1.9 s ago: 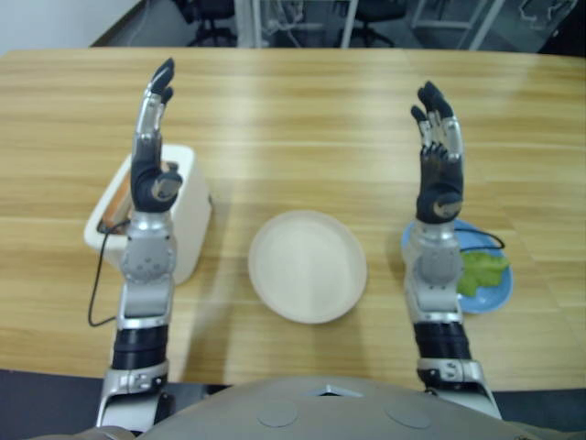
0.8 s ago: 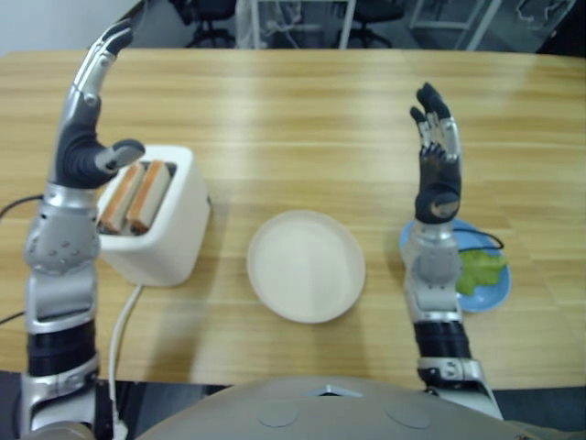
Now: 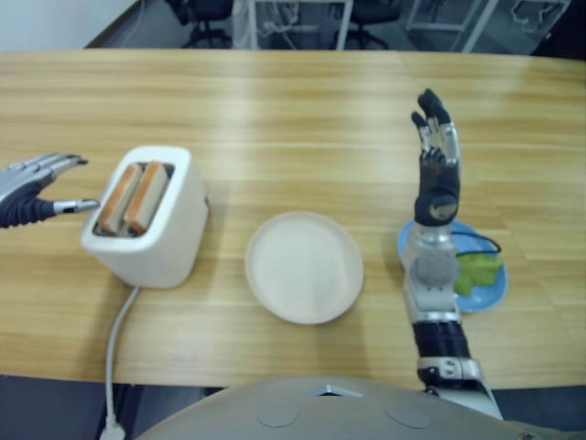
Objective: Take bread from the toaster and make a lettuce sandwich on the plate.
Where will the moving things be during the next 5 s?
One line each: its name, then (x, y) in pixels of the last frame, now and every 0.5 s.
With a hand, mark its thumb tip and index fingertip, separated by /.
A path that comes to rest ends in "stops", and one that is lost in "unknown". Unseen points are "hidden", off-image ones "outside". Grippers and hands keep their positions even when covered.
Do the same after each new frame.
white bread slice: (126, 205) (126, 205) (126, 205) (126, 205) (126, 205) (130, 202) (133, 198) (126, 189) (123, 183) (117, 169) (114, 132)
white bread slice: (151, 203) (151, 203) (151, 203) (151, 203) (151, 203) (154, 200) (154, 195) (146, 193) stops
left robot hand: (99, 203)/(82, 159) (110, 220)/(98, 174) (121, 230)/(106, 182) (126, 230)/(111, 182) (130, 227)/(115, 180) (136, 223)/(123, 178) (135, 216)/(121, 180) (119, 194)/(103, 172) (115, 182)/(98, 166) (110, 157)/(95, 142) (102, 119)/(86, 100)
right robot hand: (441, 208)/(428, 90) (449, 213)/(437, 91) (453, 216)/(442, 94) (454, 218)/(442, 96) (455, 220)/(443, 99) (455, 221)/(444, 101) (456, 220)/(446, 102) stops

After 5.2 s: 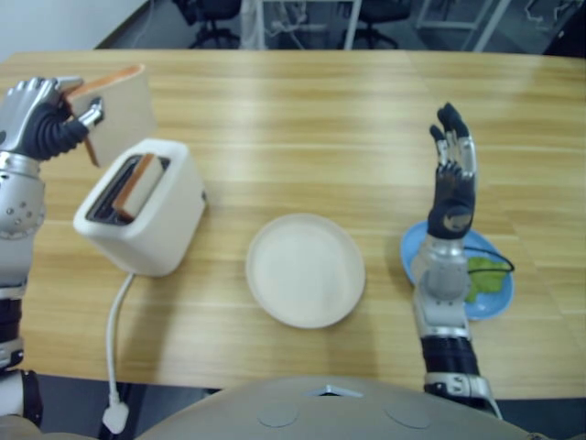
white bread slice: (114, 114) (210, 138) (284, 210) (307, 246) (319, 258) (324, 263) stops
green lettuce leaf: (463, 269) (463, 269) (463, 269) (465, 270) (468, 272) (469, 273) (469, 273) (469, 273) (467, 272) (459, 271) (451, 270)
blue plate: (454, 266) (454, 266) (454, 266) (457, 267) (461, 269) (462, 269) (462, 269) (462, 269) (462, 269) (461, 269) (467, 275)
left robot hand: (99, 103)/(82, 82) (203, 132)/(193, 107) (286, 213)/(283, 191) (303, 255)/(305, 221) (300, 267)/(308, 210) (274, 215)/(257, 113) (237, 177)/(199, 39) (203, 175)/(159, 18) (198, 181)/(153, 22) (192, 185)/(146, 22) (195, 185)/(149, 20)
right robot hand: (457, 221)/(449, 104) (476, 209)/(467, 94) (499, 199)/(485, 85) (506, 197)/(487, 85) (507, 196)/(487, 85) (502, 192)/(503, 104) (495, 223)/(501, 158) (488, 278)/(481, 227) (479, 298)/(463, 247) (467, 295)/(452, 251) (457, 275)/(442, 250)

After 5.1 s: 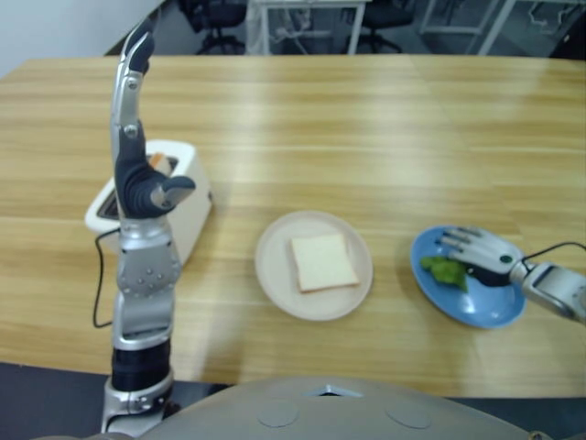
white bread slice: (149, 191) (149, 191) (149, 191) (149, 191) (149, 191) (149, 191) (149, 191) (149, 191) (152, 186) (154, 182) (157, 177)
green lettuce leaf: (450, 269) (419, 237) (352, 218) (305, 246) (316, 260) (318, 249) (312, 240) stops
white toaster: (151, 204) (151, 204) (151, 204) (151, 204) (151, 204) (151, 204) (151, 204) (151, 204) (155, 202) (158, 200) (163, 199)
left robot hand: (195, 185)/(149, 19) (203, 175)/(159, 15) (215, 171)/(170, 13) (218, 172)/(176, 15) (216, 173)/(173, 18) (210, 172)/(166, 15) (208, 170)/(163, 5) (124, 159)/(77, 61) (135, 169)/(100, 95) (146, 180)/(122, 130) (156, 186)/(140, 157)
right robot hand: (455, 271)/(439, 249) (435, 234)/(424, 220) (371, 213)/(362, 199) (322, 238)/(311, 225) (331, 252)/(321, 238) (337, 253)/(325, 226) (342, 262)/(323, 207) (393, 216)/(389, 147) (429, 215)/(428, 122) (465, 213)/(468, 97) (493, 213)/(499, 78)

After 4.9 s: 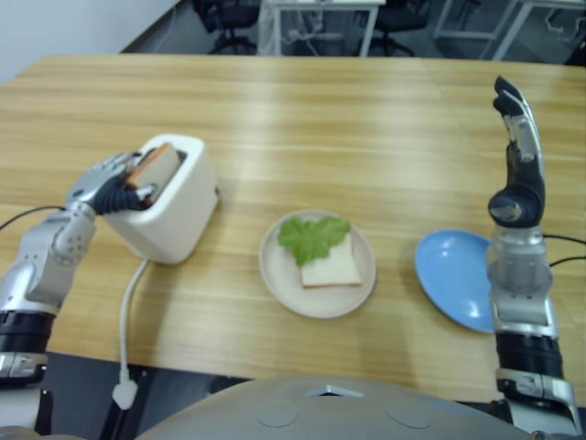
white bread slice: (156, 179) (164, 172) (161, 156) (171, 149) (197, 139) (248, 144) (299, 180) (321, 201) (322, 214) (323, 230) (326, 248)
left robot hand: (155, 189)/(140, 157) (160, 174)/(141, 158) (156, 141)/(140, 117) (168, 137)/(155, 110) (193, 129)/(184, 100) (245, 141)/(239, 111) (294, 179)/(295, 154) (319, 202)/(322, 180) (327, 218)/(333, 197) (333, 237)/(341, 218) (334, 264)/(343, 245)
right robot hand: (494, 212)/(499, 77) (489, 215)/(499, 82) (491, 216)/(503, 86) (487, 214)/(499, 87) (483, 210)/(495, 84) (455, 198)/(460, 87) (386, 182)/(379, 115) (358, 196)/(346, 146) (350, 213)/(333, 163) (350, 237)/(331, 189) (358, 270)/(338, 229)

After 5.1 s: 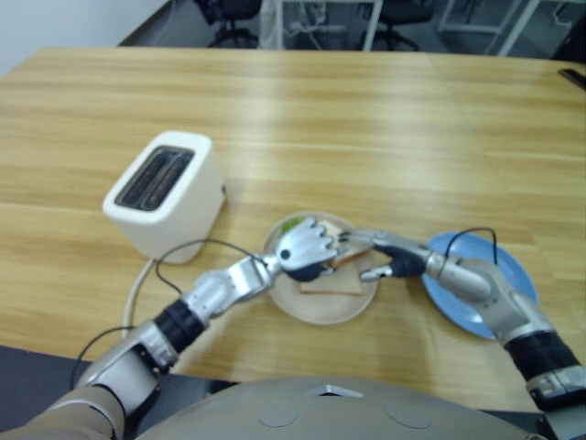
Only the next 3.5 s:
white bread slice: (330, 266) (326, 270) (322, 275) (321, 278) (317, 257) (314, 235) (319, 228) (319, 228)
white bread slice: (326, 251) (323, 255) (321, 259) (321, 260) (318, 242) (315, 223) (320, 216) (320, 216)
green lettuce leaf: (313, 241) (310, 244) (307, 247) (307, 249) (304, 234) (304, 216) (309, 209) (309, 209)
round beige plate: (320, 268) (316, 271) (312, 273) (311, 277) (308, 256) (306, 234) (312, 226) (312, 226)
black smartphone: (575, 81) (575, 81) (575, 81) (575, 81) (561, 87) (551, 90) (568, 81) (575, 81)
left robot hand: (334, 269)/(343, 250) (305, 264)/(318, 220) (276, 259)/(293, 190) (232, 306)/(245, 274) (249, 305)/(257, 289) (271, 281)/(276, 263) (250, 239)/(253, 181) (185, 198)/(187, 49)
right robot hand: (360, 277)/(340, 237) (359, 283)/(337, 240) (358, 288)/(334, 242) (391, 294)/(369, 263) (363, 305)/(350, 288) (340, 289)/(331, 270) (374, 250)/(356, 194) (438, 223)/(398, 101)

